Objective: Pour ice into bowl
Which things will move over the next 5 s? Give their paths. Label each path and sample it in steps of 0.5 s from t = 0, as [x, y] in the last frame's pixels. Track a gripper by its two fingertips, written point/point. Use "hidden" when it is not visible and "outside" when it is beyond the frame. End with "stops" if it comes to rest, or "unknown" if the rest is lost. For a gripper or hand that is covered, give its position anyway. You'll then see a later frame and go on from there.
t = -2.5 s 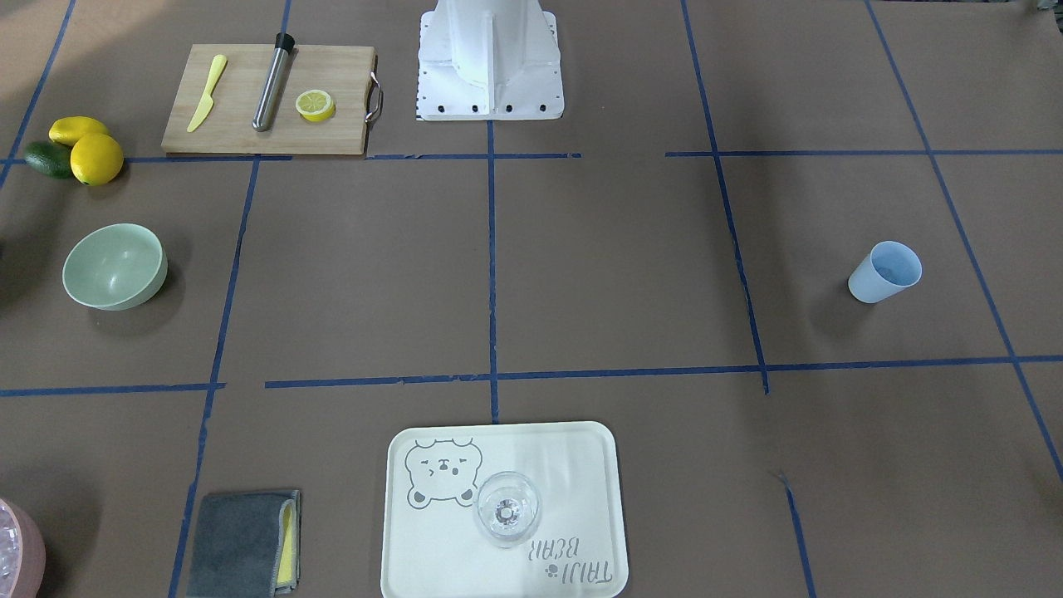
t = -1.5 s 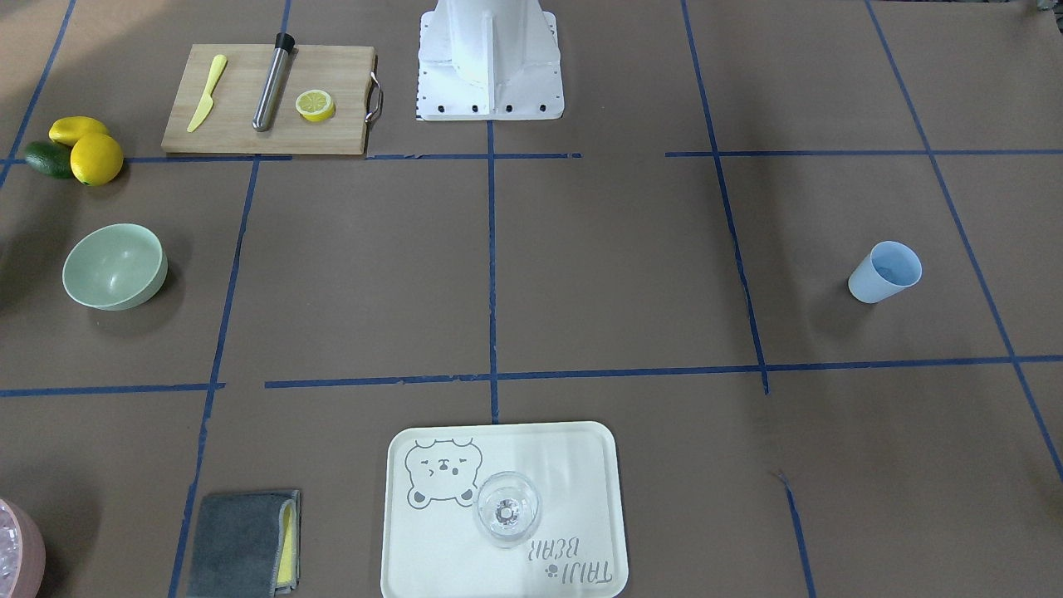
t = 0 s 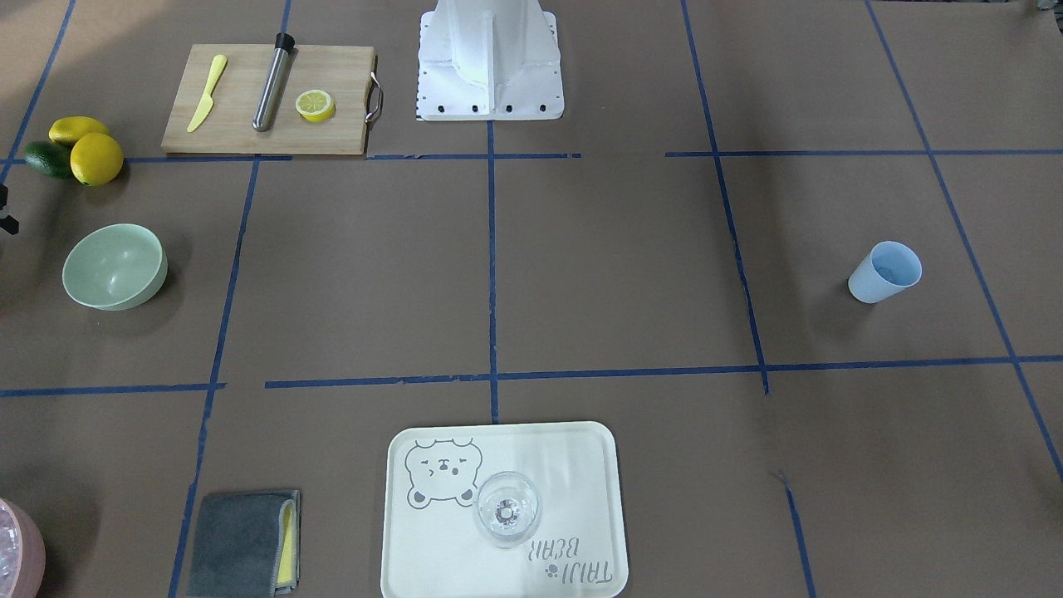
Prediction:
pale green bowl: [115, 266] [115, 266] [115, 266] [160, 254] [217, 240] [330, 230] [483, 233] [619, 237] [629, 248] stops
robot's right gripper: [18, 235]/outside [85, 259]/[25, 279] [102, 286]/[66, 299] [94, 292]/[91, 293] [157, 271]/[155, 272] [308, 254]/[305, 255] [466, 227]/[464, 228] [579, 253]/[576, 254] [592, 263]/[590, 264] [615, 269]/[592, 272] [606, 262]/[543, 271]

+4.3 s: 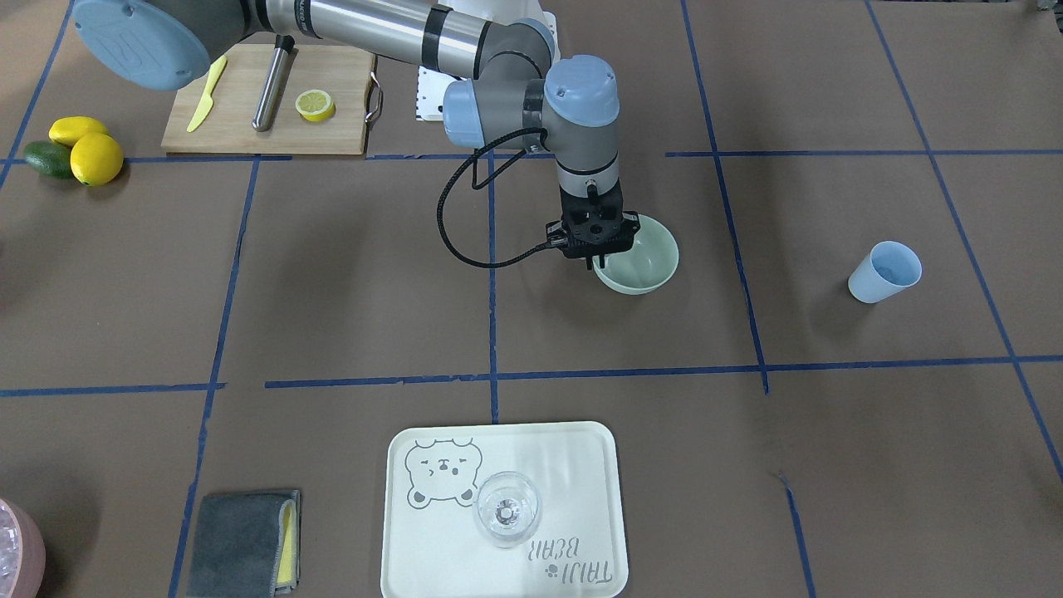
robot's left gripper: outside outside outside outside outside outside/[1029, 222] [989, 228]/[928, 215] [922, 229]/[869, 223] [909, 248]/[858, 246] [896, 265]/[843, 262] [888, 278]/[838, 274]
robot's right gripper: [601, 269]/[595, 270] [623, 265]/[583, 270] [520, 265]/[451, 278] [284, 306]/[208, 333] [3, 307]/outside outside outside outside outside outside outside

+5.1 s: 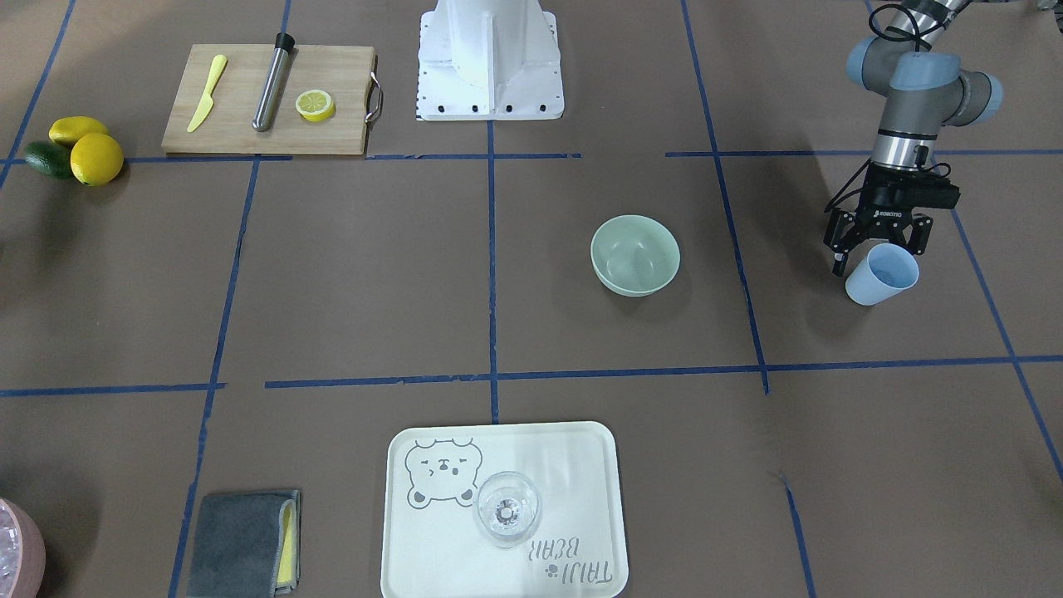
light blue cup: [882, 274] [884, 276] [885, 277] [888, 277] [887, 279] [862, 292] [784, 295] [740, 286] [713, 271] [703, 264] [699, 260]
robot's left gripper: [889, 279]/[840, 275] [905, 283]/[855, 281] [900, 288]/[855, 285] [895, 290]/[853, 286] [907, 296]/[855, 286] [892, 308]/[837, 300] [812, 309]/[767, 305] [758, 298]/[721, 297] [729, 278]/[707, 284] [718, 269]/[711, 280] [708, 262]/[712, 274]

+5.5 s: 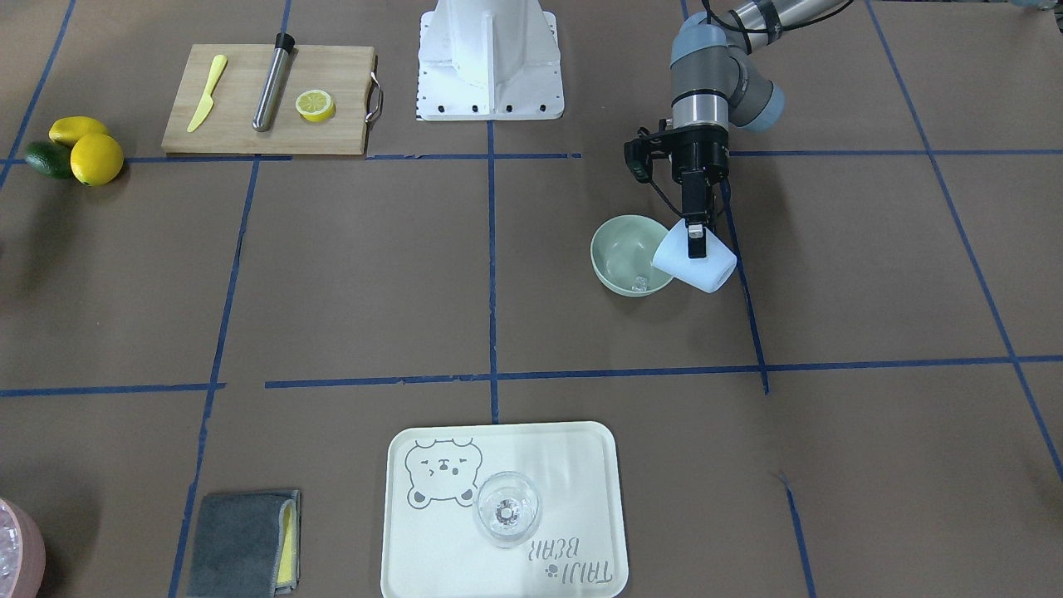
light blue cup: [694, 256] [694, 256] [696, 254] [697, 249] [697, 242] [695, 236] [680, 233] [684, 229] [718, 228] [754, 243] [810, 253]
clear ice cubes: [640, 282] [636, 275] [633, 264] stops
robot's left gripper: [700, 258]/[707, 270] [699, 257]/[709, 269] [698, 255]/[716, 267] [696, 253]/[716, 265] [696, 248]/[714, 262] [702, 234]/[708, 253] [698, 239]/[678, 253] [702, 238]/[655, 237] [732, 232]/[680, 230] [735, 251]/[687, 239] [836, 273]/[791, 263]

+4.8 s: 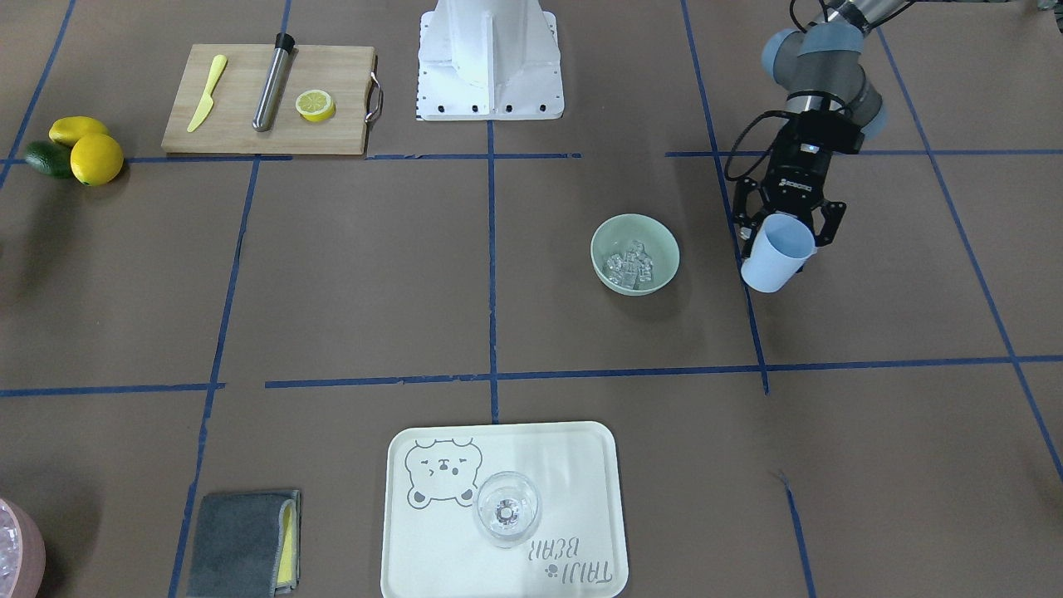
light blue cup: [777, 252] [869, 254] [883, 257] stops
robot's left gripper: [795, 270]/[749, 258] [887, 269]/[843, 263] [907, 273]/[866, 271] [905, 274]/[865, 272] [903, 274]/[863, 272] [911, 270]/[856, 267] [919, 268]/[862, 262] [988, 271]/[921, 262] outside/[1029, 254] outside outside
robot's right gripper: outside outside outside outside outside outside outside outside outside outside [53, 212]/outside

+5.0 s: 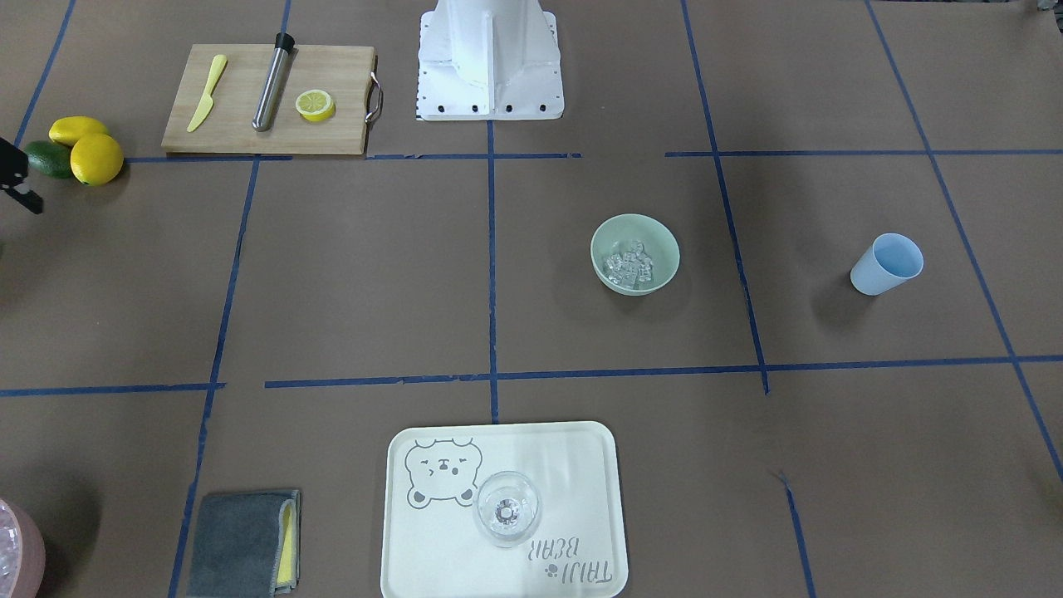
robot's right gripper: [36, 210]/outside [278, 201]/[208, 237] [465, 201]/[399, 225] [595, 232]/[537, 245] [619, 253]/[561, 263] [608, 258]/[567, 264] [605, 258]/[569, 264] [602, 257]/[583, 260] [599, 257]/[586, 259] [597, 256]/[586, 258] [601, 252]/[598, 253]

